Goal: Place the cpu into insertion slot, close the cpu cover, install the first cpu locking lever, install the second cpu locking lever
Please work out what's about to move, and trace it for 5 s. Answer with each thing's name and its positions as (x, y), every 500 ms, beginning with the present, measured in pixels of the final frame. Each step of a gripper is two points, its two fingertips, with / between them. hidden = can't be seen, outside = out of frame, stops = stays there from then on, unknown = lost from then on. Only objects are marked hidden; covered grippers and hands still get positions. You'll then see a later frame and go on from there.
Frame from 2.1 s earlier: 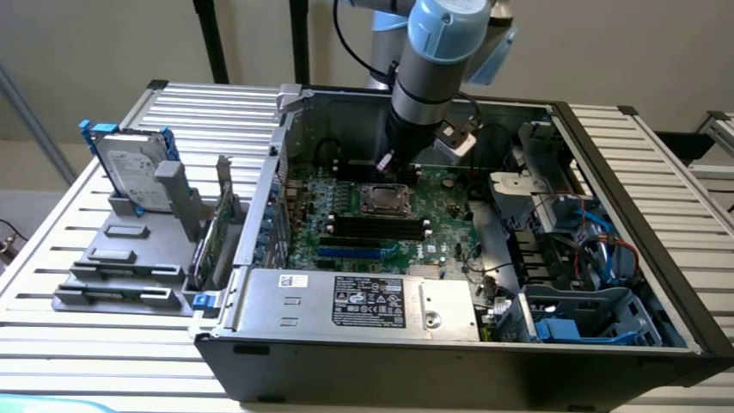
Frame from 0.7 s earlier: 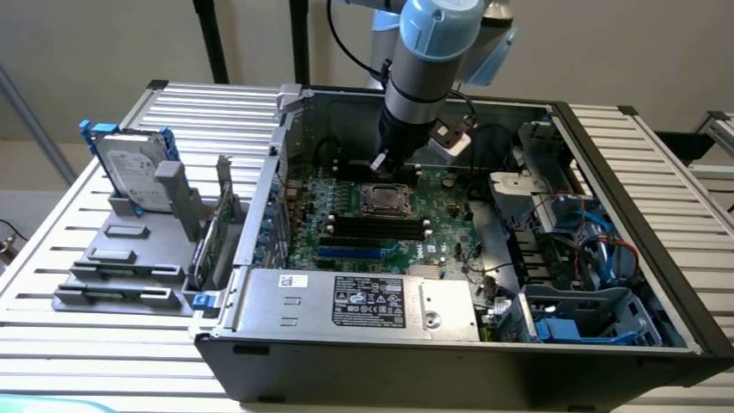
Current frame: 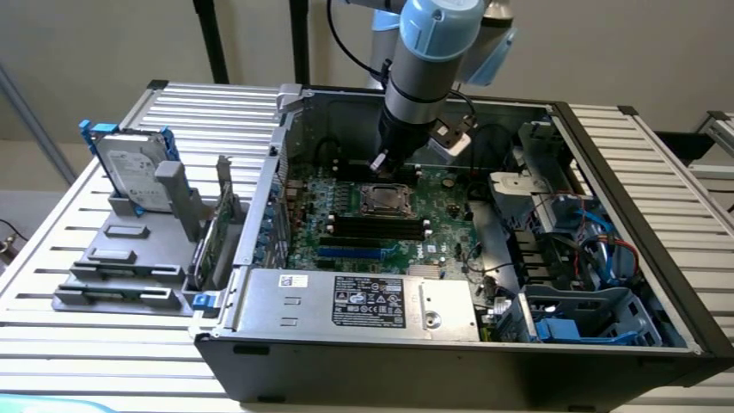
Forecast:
metal cpu locking lever: (400, 198) (400, 198) (399, 199) (396, 200) (393, 201) (390, 203) (388, 203) (386, 204) stops
gripper: (389, 180)/(389, 180) (389, 181)/(389, 181) (388, 184)/(388, 183) (389, 185)/(390, 185) (390, 186)/(390, 186) (387, 189)/(387, 189) (383, 193)/(383, 192) (376, 195)/(376, 195) (371, 197)/(371, 197) stops

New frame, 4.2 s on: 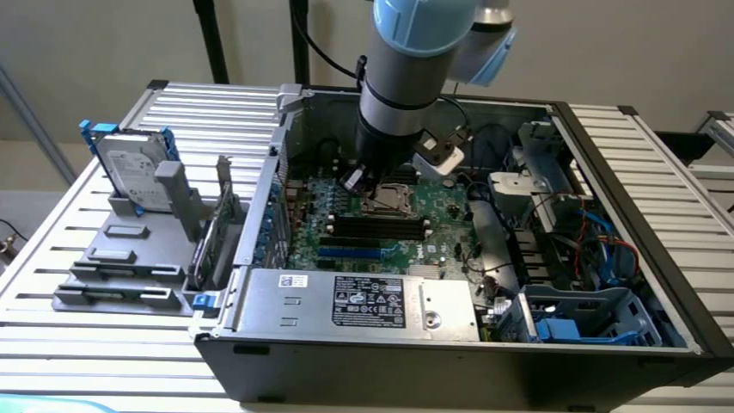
gripper: (370, 197)/(370, 197) (367, 198)/(367, 197) (365, 200)/(365, 200) (359, 203)/(359, 203) (357, 205)/(358, 205) (358, 207)/(358, 207) stops

